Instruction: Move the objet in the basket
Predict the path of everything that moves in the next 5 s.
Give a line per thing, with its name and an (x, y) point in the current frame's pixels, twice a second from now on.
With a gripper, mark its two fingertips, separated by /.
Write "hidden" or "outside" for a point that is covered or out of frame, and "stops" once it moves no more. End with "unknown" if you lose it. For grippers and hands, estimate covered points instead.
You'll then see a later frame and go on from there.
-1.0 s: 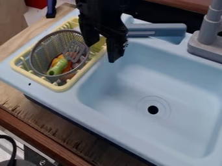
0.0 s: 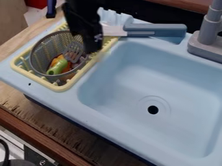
metal mesh strainer: (60, 55) (60, 55) (60, 55) (60, 55) (60, 55) (60, 56) (59, 56) (80, 56) (100, 55) (120, 55) (142, 72)
green-handled grey spatula: (67, 58) (67, 58) (67, 58) (67, 58) (67, 58) (67, 58) (66, 58) (85, 57) (103, 56) (122, 55) (141, 73)
orange toy croissant: (61, 65) (61, 65) (61, 65) (61, 65) (61, 65) (60, 66) (60, 66) (78, 67) (95, 67) (113, 68) (132, 85)
black robot gripper: (74, 35)/(92, 52) (53, 30)/(68, 47) (50, 32)/(63, 48) (55, 39)/(63, 51) (59, 45)/(63, 52) (58, 44)/(60, 50) (55, 39)/(57, 44) (67, 40)/(70, 44) (80, 41)/(84, 44) (92, 42)/(97, 45) (108, 62)/(114, 64)

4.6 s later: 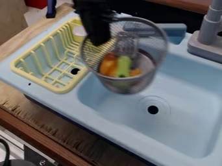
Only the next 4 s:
metal mesh strainer: (124, 54) (146, 77) (168, 99) (177, 112) (179, 117) stops
green-handled grey spatula: (126, 55) (144, 78) (163, 100) (171, 115) (172, 120) (174, 121) stops
orange toy croissant: (116, 68) (135, 90) (155, 111) (162, 125) (163, 129) (165, 130) stops
black robot gripper: (94, 42)/(100, 45) (112, 67)/(118, 69) (129, 91)/(136, 93) (136, 105)/(144, 107) (131, 105)/(147, 111) (119, 93)/(149, 107) (109, 77)/(139, 92) (101, 67)/(129, 80) (93, 56)/(119, 67)

